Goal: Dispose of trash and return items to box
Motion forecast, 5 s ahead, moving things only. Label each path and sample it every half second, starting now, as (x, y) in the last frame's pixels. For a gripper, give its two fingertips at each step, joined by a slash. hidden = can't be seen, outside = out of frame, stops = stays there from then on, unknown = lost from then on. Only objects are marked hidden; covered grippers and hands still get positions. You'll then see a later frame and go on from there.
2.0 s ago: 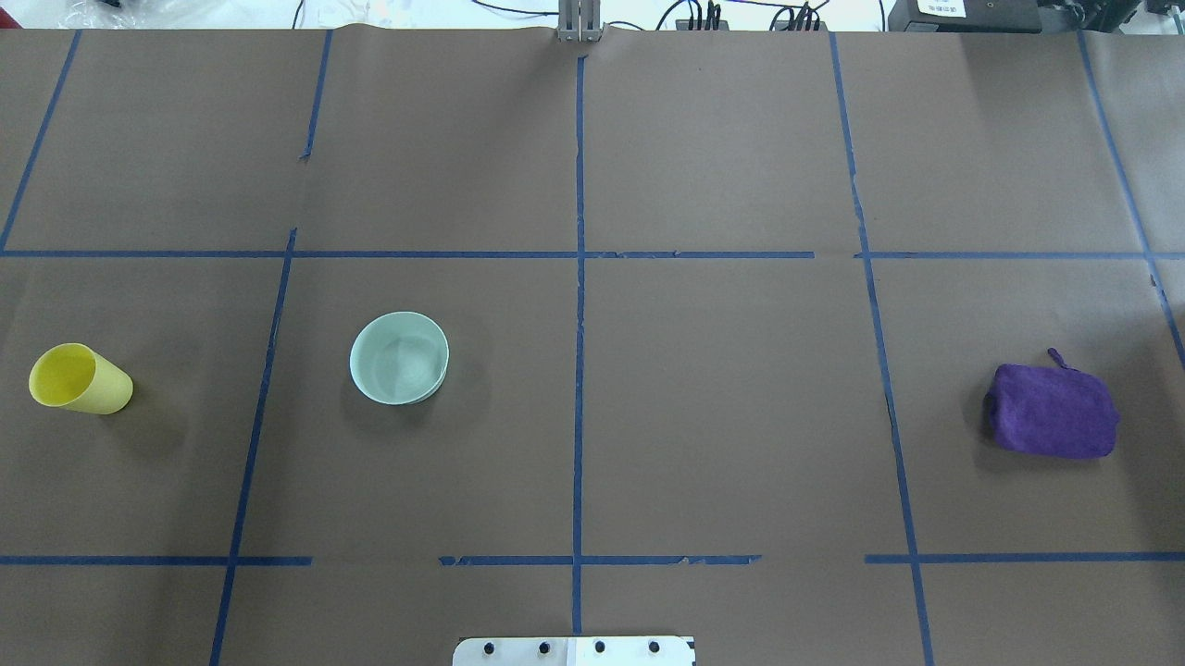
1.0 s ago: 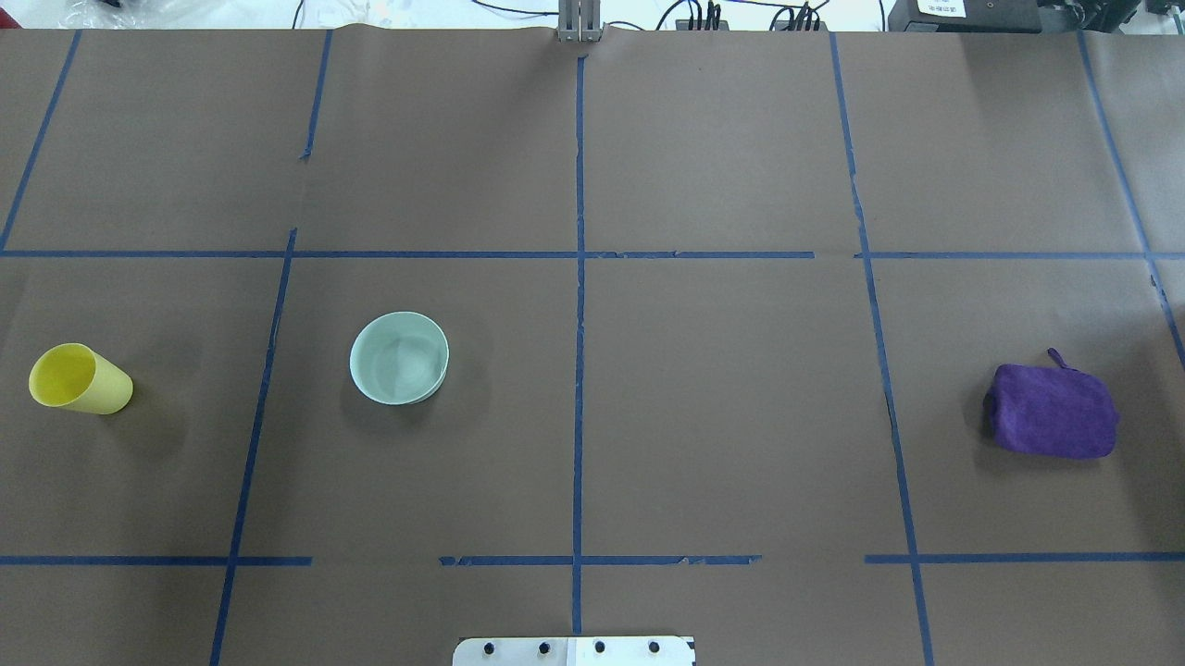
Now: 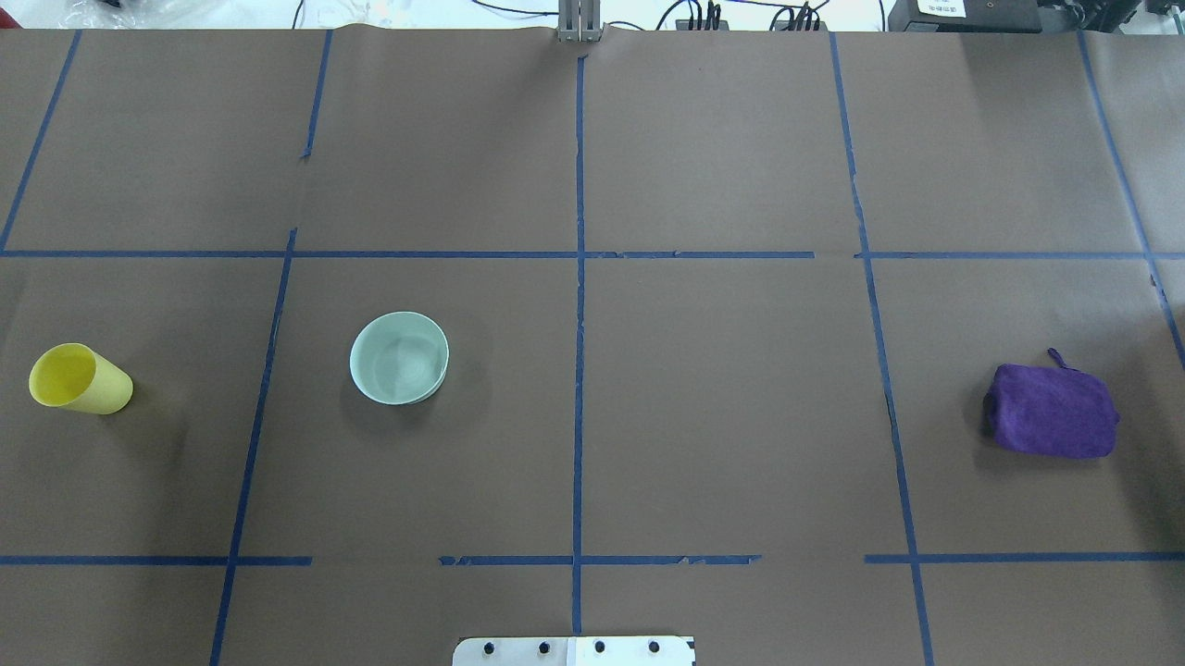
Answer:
yellow cup: (82, 379) (82, 379) (82, 379) (82, 379) (74, 375) (6, 381) hidden hidden hidden hidden hidden
left gripper: outside outside (58, 343)/(42, 348) (70, 366)/(52, 374) (59, 366)/(46, 372) outside outside outside outside outside outside

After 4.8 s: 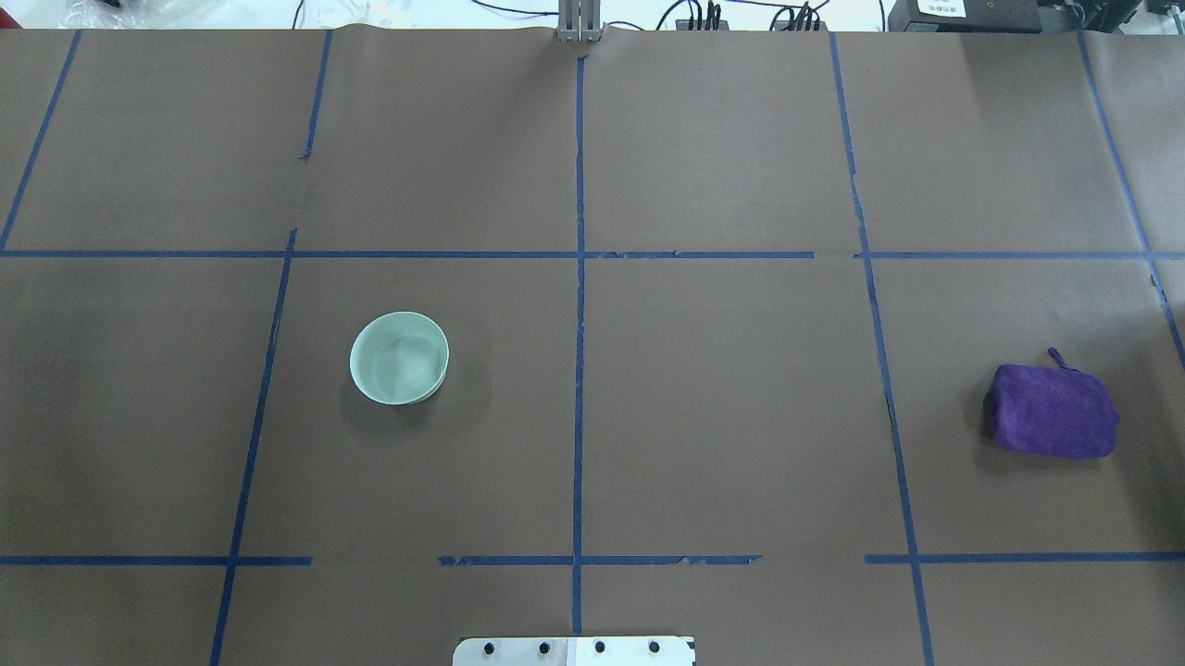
right gripper: outside outside outside (1089, 324)/(1097, 338) (998, 386)/(1011, 405) (1011, 393)/(1020, 416) (1024, 400)/(1029, 426) outside outside outside outside

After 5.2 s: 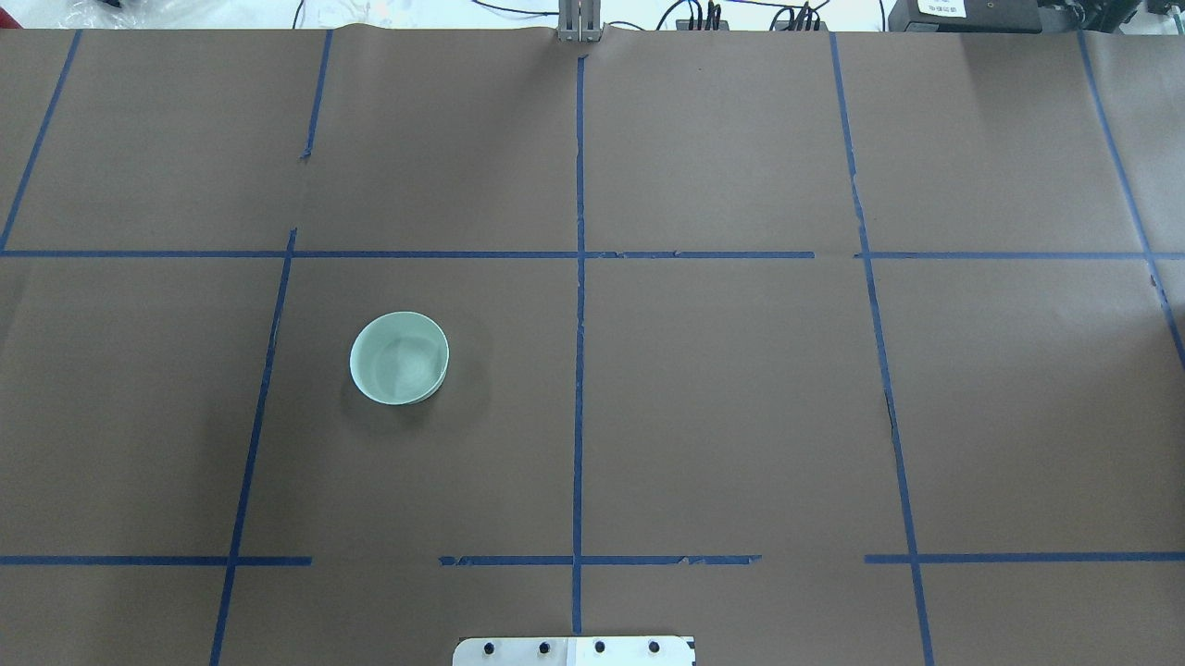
pale green bowl: (400, 359) (400, 359) (400, 359) (400, 359) (405, 353) (381, 335) hidden hidden hidden hidden hidden
left gripper: outside (135, 261)/(118, 261) (317, 306)/(299, 307) (392, 342)/(365, 350) (386, 349)/(370, 356) (355, 326)/(341, 331) outside outside outside outside outside

